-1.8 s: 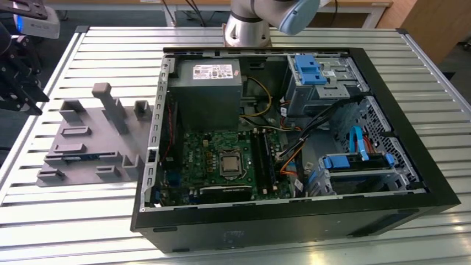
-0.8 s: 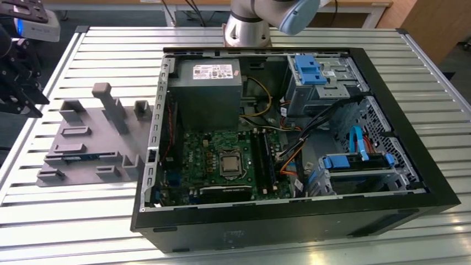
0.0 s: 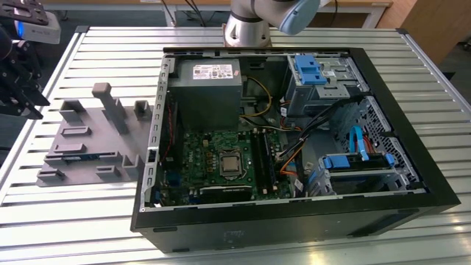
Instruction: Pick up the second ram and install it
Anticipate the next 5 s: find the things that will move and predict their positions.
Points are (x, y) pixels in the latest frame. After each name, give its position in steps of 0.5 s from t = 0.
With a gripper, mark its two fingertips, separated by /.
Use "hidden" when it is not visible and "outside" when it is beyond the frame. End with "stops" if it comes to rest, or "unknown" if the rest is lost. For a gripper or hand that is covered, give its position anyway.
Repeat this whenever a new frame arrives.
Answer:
gripper: (45, 107)/(39, 119) (45, 108)/(40, 120) (46, 109)/(41, 121) (47, 110)/(41, 122) (47, 110)/(42, 123) (48, 111)/(42, 123) (48, 112)/(43, 124) (49, 113)/(43, 125) (49, 114)/(44, 126) (51, 116)/(45, 129) (51, 119)/(46, 131)

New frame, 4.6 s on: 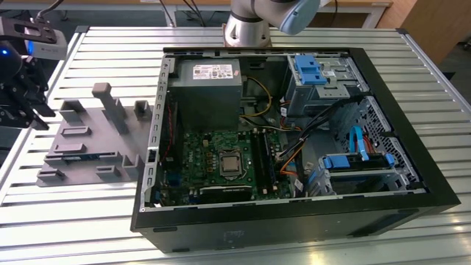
gripper: (51, 117)/(45, 129) (52, 119)/(46, 132) (53, 122)/(48, 134) (55, 124)/(50, 137) (57, 127)/(52, 139) (59, 130)/(54, 142) (60, 133)/(55, 145) (61, 135)/(56, 147) stops

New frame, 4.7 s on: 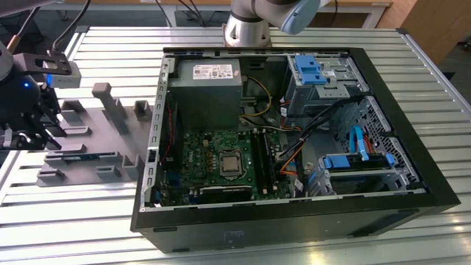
gripper: (62, 137)/(57, 148) (63, 137)/(58, 149) (63, 138)/(58, 150) (63, 138)/(58, 150) (64, 139)/(59, 151) (65, 140)/(61, 152) (66, 141)/(62, 153) (66, 145)/(63, 153) (68, 146)/(65, 154) stops

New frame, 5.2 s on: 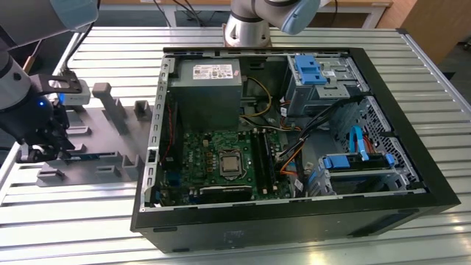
gripper: (70, 149)/(67, 157) (71, 150)/(68, 158) (72, 151)/(69, 159) (72, 151)/(69, 159) (74, 152)/(71, 159) (75, 152)/(73, 160) (75, 153)/(73, 160) (76, 153)/(73, 160) stops

